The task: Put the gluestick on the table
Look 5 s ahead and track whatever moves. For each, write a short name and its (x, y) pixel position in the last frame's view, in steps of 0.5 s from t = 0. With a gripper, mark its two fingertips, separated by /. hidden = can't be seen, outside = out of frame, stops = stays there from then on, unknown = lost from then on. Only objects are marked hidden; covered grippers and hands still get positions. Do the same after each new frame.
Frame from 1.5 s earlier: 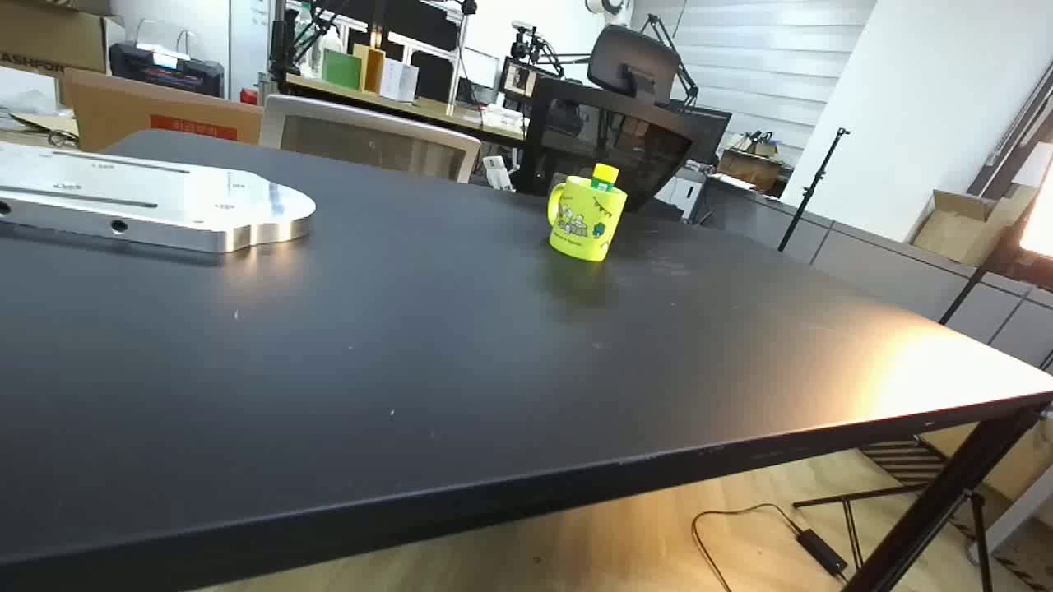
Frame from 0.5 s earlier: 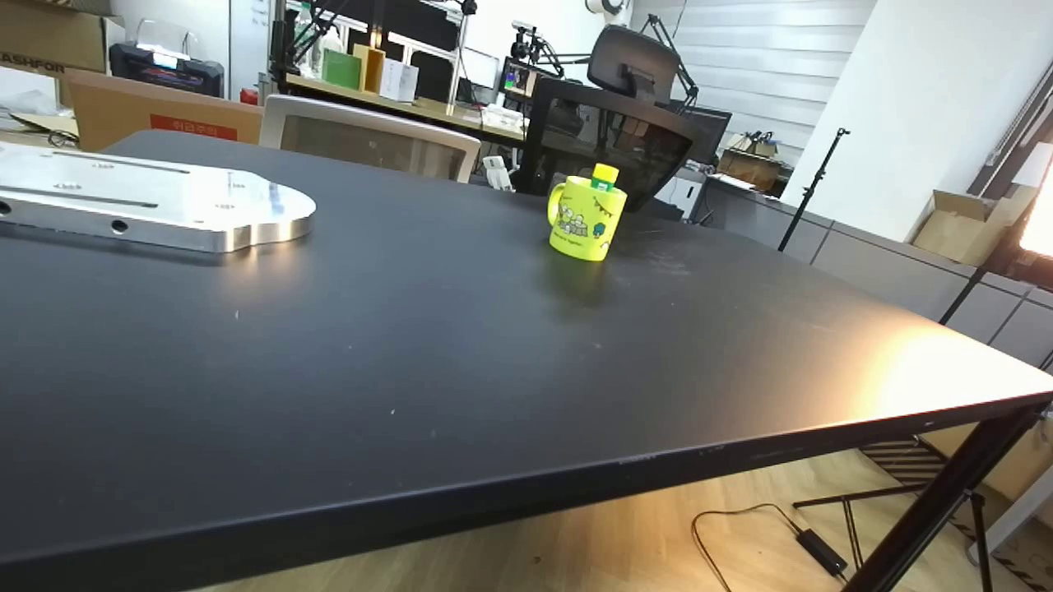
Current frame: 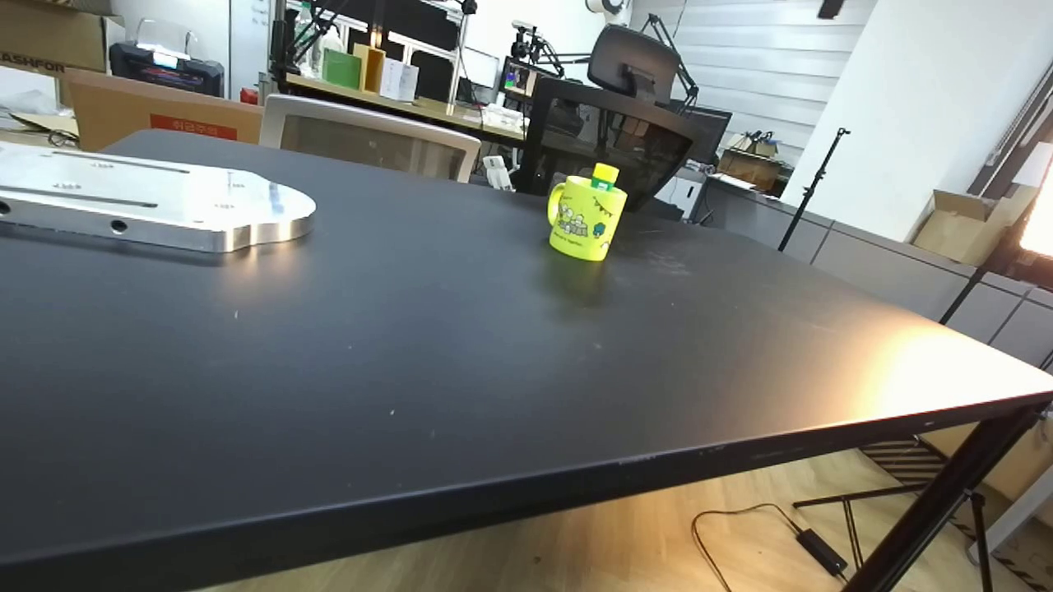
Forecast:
green and yellow glue stick: (592, 209) (592, 209) (592, 209) (592, 209) (592, 209) (592, 209) (594, 210) (601, 207) (613, 171) (643, 80) (666, 68)
black robot gripper: (773, 0)/(824, 16) (722, 27)/(774, 43) (671, 54)/(723, 69) (625, 94)/(678, 109) (597, 141)/(652, 158) (584, 158)/(639, 174) (587, 171)/(630, 180) (606, 177)/(623, 176) (618, 136)/(636, 138) (645, 42)/(664, 44) (669, 29)/(691, 31)

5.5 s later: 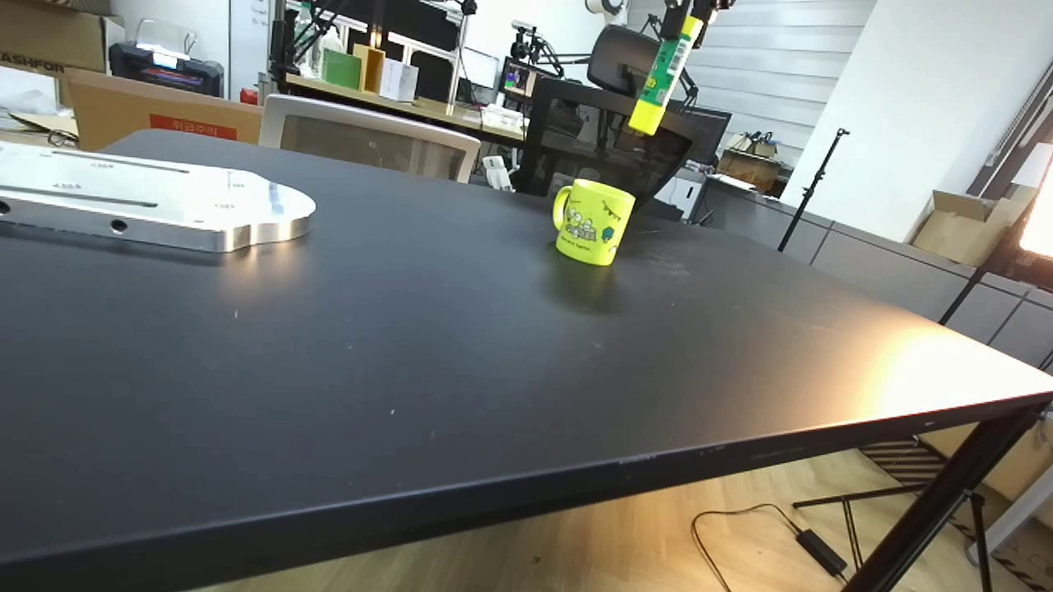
green and yellow glue stick: (666, 74) (569, 94) (434, 102) (417, 94) (412, 103) (377, 115) (354, 121) (352, 120) (354, 132) (344, 130) (336, 120)
black robot gripper: (668, 36)/(691, 38) (567, 58)/(595, 64) (431, 58)/(461, 64) (413, 51)/(443, 59) (410, 62)/(437, 67) (374, 75)/(397, 76) (353, 83)/(373, 80) (350, 82)/(370, 79) (352, 95)/(372, 92) (345, 96)/(362, 91) (337, 89)/(350, 82)

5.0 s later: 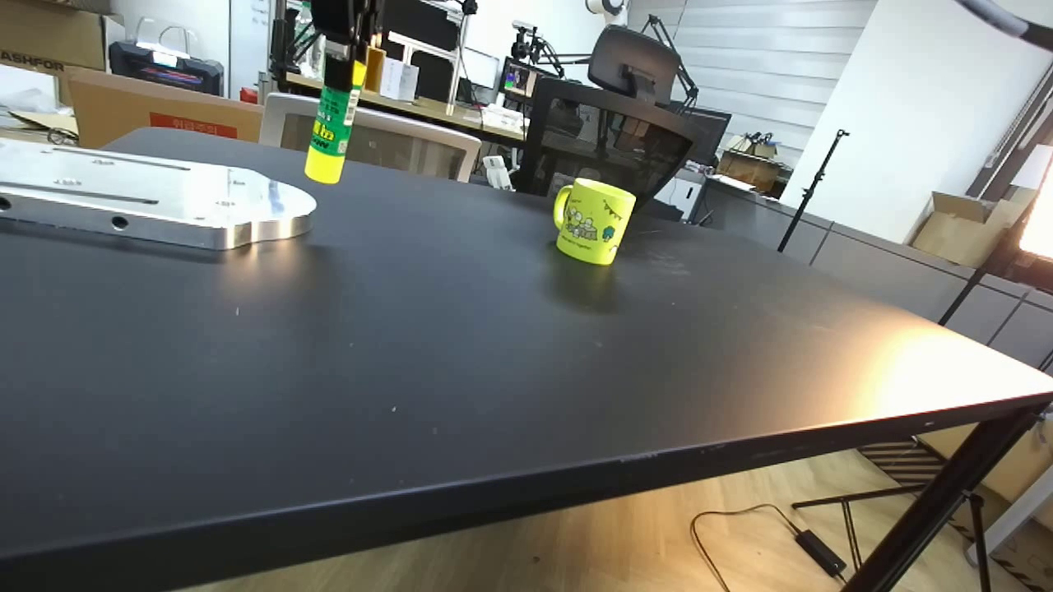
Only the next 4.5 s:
green and yellow glue stick: (336, 120) (315, 127) (301, 140) (302, 143) (307, 147) (323, 150) (339, 153) (351, 167) (352, 176) (350, 179)
black robot gripper: (337, 89)/(350, 82) (320, 100)/(330, 91) (308, 113)/(316, 104) (309, 116)/(317, 107) (315, 118)/(321, 109) (329, 120)/(334, 111) (344, 122)/(349, 114) (356, 136)/(361, 127) (356, 143)/(361, 135) (352, 141)/(357, 137)

